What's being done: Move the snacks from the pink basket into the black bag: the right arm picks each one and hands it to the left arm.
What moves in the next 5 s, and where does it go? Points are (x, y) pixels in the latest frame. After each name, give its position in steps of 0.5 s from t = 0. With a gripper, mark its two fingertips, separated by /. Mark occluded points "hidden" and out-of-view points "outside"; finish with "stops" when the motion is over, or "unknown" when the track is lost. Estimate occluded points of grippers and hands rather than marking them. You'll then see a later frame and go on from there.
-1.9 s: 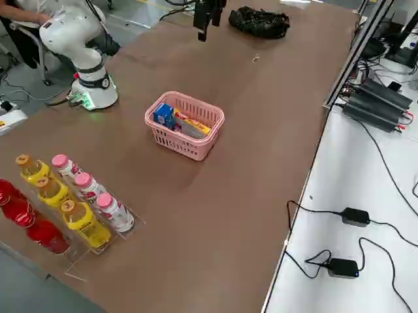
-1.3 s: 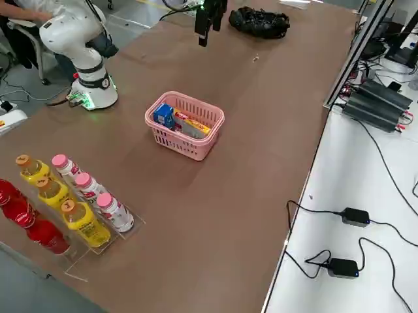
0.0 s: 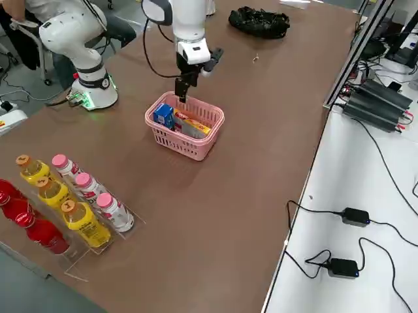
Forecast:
robot's right gripper: (184, 101)/(194, 86) (168, 116)/(179, 101) (161, 119)/(173, 104) (159, 118)/(171, 103) (163, 117)/(174, 102) (165, 117)/(175, 102) (163, 119)/(172, 103) (162, 119)/(172, 104) (162, 118)/(172, 102) (163, 118)/(172, 103) (159, 122)/(169, 106)

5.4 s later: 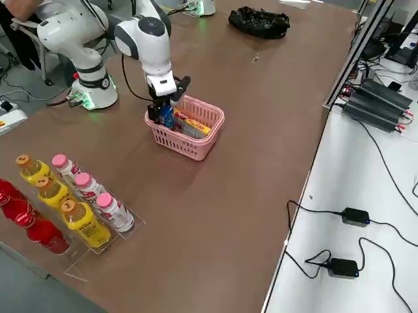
blue snack box: (165, 121) (165, 120) (165, 120) (165, 120) (164, 118) (164, 114) (165, 101) (166, 89) (175, 72) (188, 53) (206, 36)
robot's right gripper: (158, 122)/(168, 107) (158, 123)/(168, 108) (157, 123)/(167, 108) (157, 122)/(166, 108) (158, 119)/(164, 110) (159, 114)/(163, 107) (161, 101)/(165, 94) (162, 85)/(166, 78) (165, 64)/(170, 58) (179, 48)/(183, 40) (200, 35)/(204, 26)

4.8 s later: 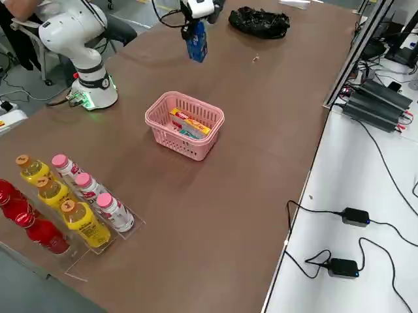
blue snack box: (197, 42) (221, 28) (239, 14) (247, 8) (251, 5) (254, 4) (255, 2) (254, 2) (254, 1) (256, 0) (260, 1)
robot's right gripper: (190, 40)/(194, 31) (214, 27)/(218, 18) (230, 15)/(235, 6) (237, 7)/outside (238, 4)/outside (242, 4)/outside (243, 1)/outside outside outside outside (238, 0)/outside

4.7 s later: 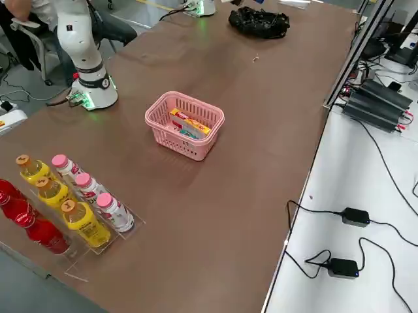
blue snack box: (257, 0) (261, 1) (265, 2) (268, 3) (267, 9) (266, 16) (265, 20) stops
robot's left gripper: outside outside outside (273, 5)/(268, 0) (271, 13)/(266, 9) (272, 14)/(266, 9) (279, 11)/(270, 6) outside outside outside outside
robot's right gripper: outside (239, 2)/outside (242, 18)/outside (232, 30)/(240, 12) (216, 39)/(226, 27) (210, 59)/(220, 46) (201, 75)/(212, 62) (194, 92)/(205, 78) (186, 104)/(199, 90) (179, 115)/(192, 102) (178, 120)/(190, 108)

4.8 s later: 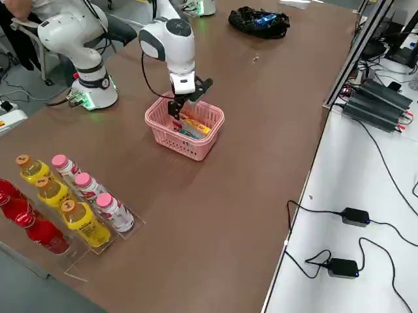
robot's right gripper: (178, 118)/(190, 106) (178, 124)/(191, 112) (179, 128)/(191, 116) (179, 129)/(191, 116) (180, 129)/(191, 117) (181, 130)/(192, 119) (182, 132)/(192, 121) (182, 131)/(192, 121) (183, 132)/(192, 122) (184, 131)/(192, 123) (186, 130)/(191, 124)

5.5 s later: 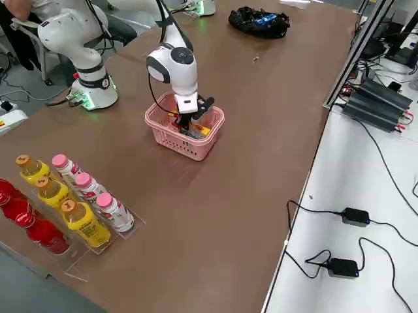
yellow and white snack box: (189, 128) (189, 124) (190, 120) (191, 116) (193, 111) (197, 103) (212, 77) (227, 52) (243, 20) hidden hidden
robot's right gripper: (187, 129)/(190, 125) (186, 127)/(189, 124) (186, 123)/(189, 119) (187, 116)/(191, 113) (188, 112)/(191, 109) (191, 106)/(193, 102) (200, 88)/(201, 84) (224, 54)/(223, 50) (243, 19)/(241, 17) outside outside

